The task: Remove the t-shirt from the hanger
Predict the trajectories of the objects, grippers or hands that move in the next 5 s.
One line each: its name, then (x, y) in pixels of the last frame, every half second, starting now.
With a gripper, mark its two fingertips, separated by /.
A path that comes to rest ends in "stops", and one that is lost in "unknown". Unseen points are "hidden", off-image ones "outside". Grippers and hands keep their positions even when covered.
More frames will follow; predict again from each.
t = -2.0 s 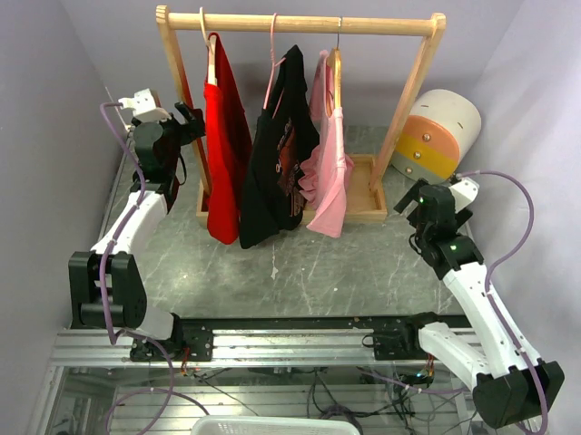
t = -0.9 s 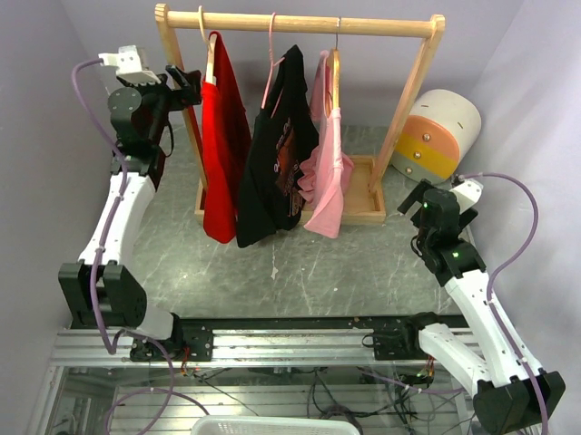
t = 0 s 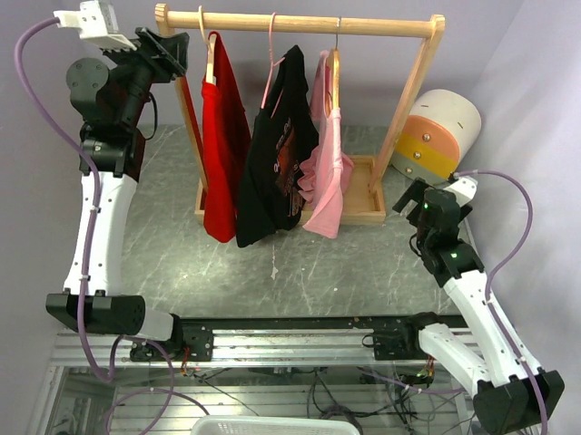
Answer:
red t-shirt: (224, 149) (224, 149) (222, 145) (221, 139) (221, 131) (221, 124) (220, 120) (218, 117) (217, 115) (214, 107) (214, 115)
cream plastic hanger: (210, 72) (210, 72) (209, 71) (208, 69) (208, 66) (209, 64) (207, 61) (205, 58) (203, 55) (202, 50) (202, 50)
black printed t-shirt: (276, 158) (276, 158) (275, 157) (275, 157) (275, 157) (275, 157) (274, 156) (271, 156) (269, 155) (265, 152) (265, 152)
white plastic basket: (275, 430) (275, 430) (275, 430) (275, 430) (275, 430) (275, 430) (275, 430) (275, 430) (275, 430) (276, 426) (284, 360)
robot's left gripper: (165, 37)/(189, 35) (201, 53)/(225, 53) (202, 67)/(230, 67) (189, 72)/(218, 71) (185, 71)/(214, 70) (190, 71)/(217, 70) (186, 69)/(213, 67) (185, 66)/(212, 65) (186, 63)/(212, 61) (186, 56)/(210, 55) (183, 47)/(209, 48)
robot's right gripper: (405, 195)/(436, 212) (409, 196)/(440, 213) (412, 194)/(444, 211) (417, 210)/(450, 224) (403, 234)/(435, 243) (398, 235)/(431, 243) (397, 231)/(429, 239) stops

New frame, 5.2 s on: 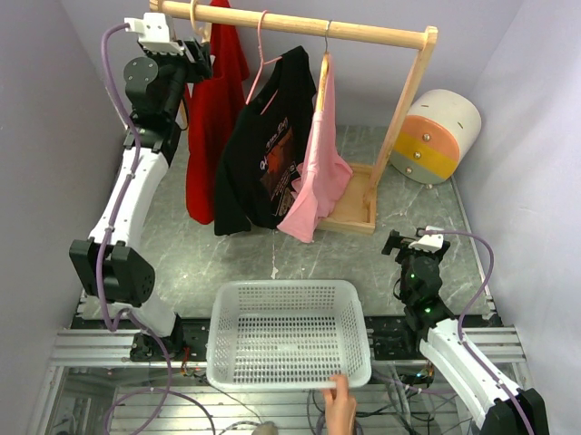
red t-shirt: (214, 118) (213, 112) (212, 107) (211, 103) (210, 105) (208, 109) (206, 118) (203, 115) (195, 126) (186, 146) (179, 160)
cream plastic hanger: (202, 50) (201, 49) (200, 48) (198, 42) (195, 39) (193, 40) (193, 42) (192, 44) (187, 49) (175, 71) (162, 84)
white plastic basket: (288, 335) (298, 305) (309, 275) (314, 260) stops
robot's left gripper: (183, 43)/(209, 44) (194, 40)/(219, 43) (199, 45)/(225, 48) (182, 20)/(210, 20) (180, 27)/(206, 26) (196, 37)/(198, 37) (197, 37)/(198, 37) (202, 28)/(204, 29) (201, 41)/(203, 42) (191, 71)/(192, 72) (179, 91)/(180, 92)
robot's right gripper: (394, 230)/(427, 237) (394, 230)/(427, 237) (394, 230)/(427, 237) (394, 230)/(427, 237) (394, 230)/(427, 237) (394, 230)/(427, 237) (394, 230)/(427, 237) (394, 230)/(427, 237) (394, 230)/(427, 237) (394, 230)/(427, 237) (401, 205)/(433, 218)

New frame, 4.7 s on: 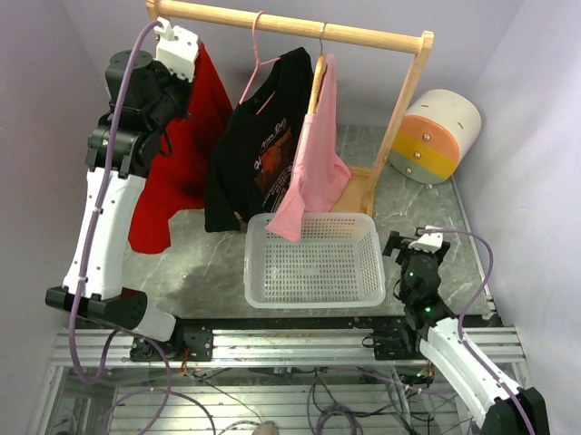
red t-shirt: (182, 154) (177, 163) (188, 151) (224, 149) (261, 148) (289, 146) (267, 153) (260, 173) (280, 180) (290, 183) (291, 183)
cream plastic hanger: (169, 82) (159, 85) (175, 97) (216, 93) (258, 90) (289, 86) (278, 102) (286, 136) (318, 144) (332, 146) (333, 146)
black printed t-shirt: (260, 150) (261, 151) (263, 152) (271, 152) (278, 152) (283, 148) (277, 142) stops
thin pink hanger: (258, 73) (258, 73) (259, 73) (266, 73) (273, 73) (278, 71) (274, 71) (276, 71) (280, 71) stops
robot's left gripper: (183, 83)/(185, 84) (171, 83)/(173, 84) (192, 90)/(193, 92) (257, 94)/(258, 95) (291, 93)/(292, 94) (300, 87)/(301, 88) (287, 101)/(288, 102) (298, 140)/(299, 142) (333, 156)/(334, 157) (339, 146)/(340, 147) (341, 147)/(342, 148)
robot's right gripper: (395, 232)/(428, 239) (404, 184)/(436, 201) (388, 185)/(421, 195) (371, 177)/(404, 183) (369, 156)/(402, 160) (375, 124)/(407, 129) (371, 142)/(406, 145) (370, 151)/(404, 156) (382, 159)/(398, 161) (357, 154)/(377, 155) (350, 148)/(370, 150)

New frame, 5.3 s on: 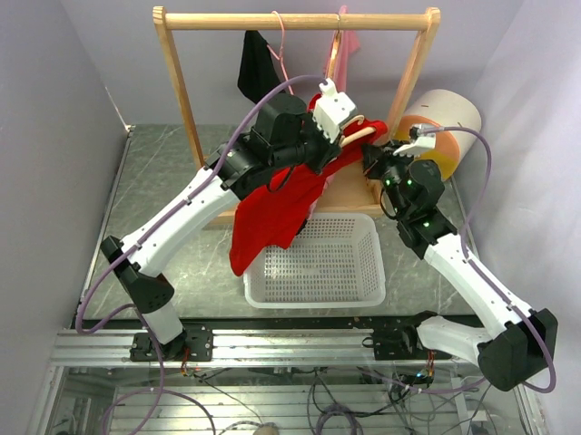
red t-shirt: (291, 183) (287, 179) (287, 169) (294, 170) (299, 174) (337, 193) (368, 203) (360, 216) (332, 238) (324, 260) (326, 263)
cream plastic hanger: (334, 147) (318, 157) (304, 168) (308, 143) (321, 91) (310, 89) (305, 88) (299, 90) (283, 91) (241, 93) (199, 117)
black printed t-shirt: (277, 139) (277, 139) (277, 139) (278, 139) (280, 141) (285, 141) (292, 148) (291, 150) (285, 147) (283, 145) (282, 142)
robot's left gripper: (341, 150)/(342, 151) (307, 156)/(308, 157) (302, 174)/(303, 175) (301, 161)/(301, 163) (317, 103)/(318, 104) (307, 91)/(309, 92) (303, 89)/(304, 90) (301, 90)/(302, 91) (283, 87)/(285, 88) (228, 94)/(230, 94) (197, 118)/(199, 119)
robot's right gripper: (364, 143)/(364, 143) (396, 139)/(396, 139) (408, 128)/(409, 128) (405, 142)/(406, 142) (374, 157)/(375, 157) (410, 152)/(411, 151) (457, 119)/(458, 119) (370, 107)/(371, 107) (337, 176)/(338, 175) (324, 233)/(330, 227) (324, 236)/(346, 223)

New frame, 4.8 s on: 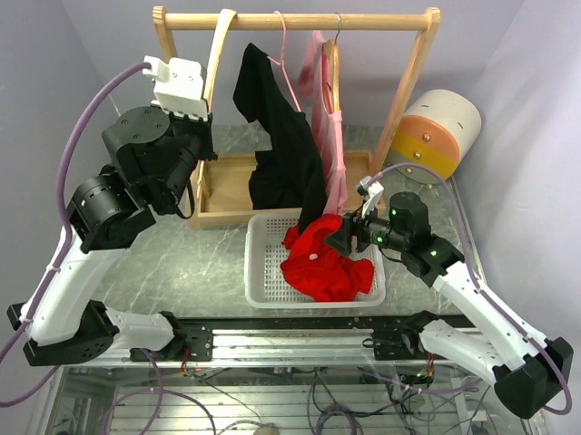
cream plastic hanger: (207, 104) (185, 138) (184, 128) (186, 81) (194, 73) (208, 63) (215, 60) (206, 73) (202, 86) (219, 89) (215, 83)
robot's left gripper: (206, 111)/(208, 112) (185, 132)/(187, 132) (205, 111)/(207, 112) (187, 70)/(189, 70) (197, 56)/(199, 56) (213, 42)/(214, 42) (220, 44)/(221, 44) (214, 53)/(218, 54) (184, 63)/(216, 66) (166, 47)/(206, 53) (299, 70)/(322, 80)
robot's right gripper: (324, 239)/(337, 229) (333, 225)/(359, 213) (347, 217)/(375, 207) (343, 218)/(372, 209) (339, 221)/(367, 212) (337, 222)/(365, 214) (334, 222)/(361, 214) (333, 221)/(360, 213) (335, 220)/(363, 212) (345, 208)/(376, 205) (353, 204)/(384, 204)

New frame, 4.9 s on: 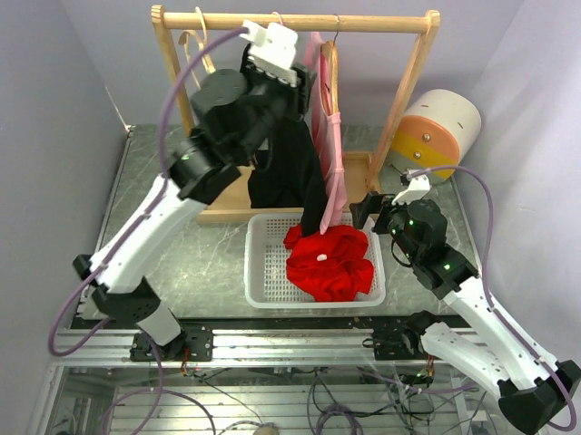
cream plastic hanger: (214, 84) (221, 79) (219, 78) (216, 84) (201, 86) (200, 81) (200, 75) (200, 75) (199, 79) (200, 83) (205, 86)
black printed t-shirt: (281, 142) (281, 142) (281, 142) (279, 144) (276, 143) (262, 146) (242, 155) (228, 160) (233, 167) (234, 166) (240, 163)
thin pink hanger: (281, 73) (281, 73) (281, 73) (277, 73) (271, 72) (257, 78) (233, 93) (210, 105) (227, 104) (230, 104) (233, 113)
robot's left gripper: (298, 63)/(316, 72) (283, 71)/(317, 77) (263, 70)/(293, 72) (266, 69)/(286, 70) (270, 74)/(270, 74) (258, 54)/(258, 54) (238, 88)/(238, 88) (217, 103)/(217, 103) (238, 104)/(238, 104) (240, 103)/(240, 103) (239, 116)/(239, 116)
robot's right gripper: (351, 204)/(383, 203) (354, 206)/(385, 207) (349, 209)/(380, 210) (347, 210)/(377, 211) (345, 211)/(375, 212) (352, 203)/(384, 204) (354, 185)/(387, 185) (328, 123)/(360, 110) (248, 104)/(281, 83) (264, 91)/(272, 87) (301, 75)/(302, 74)

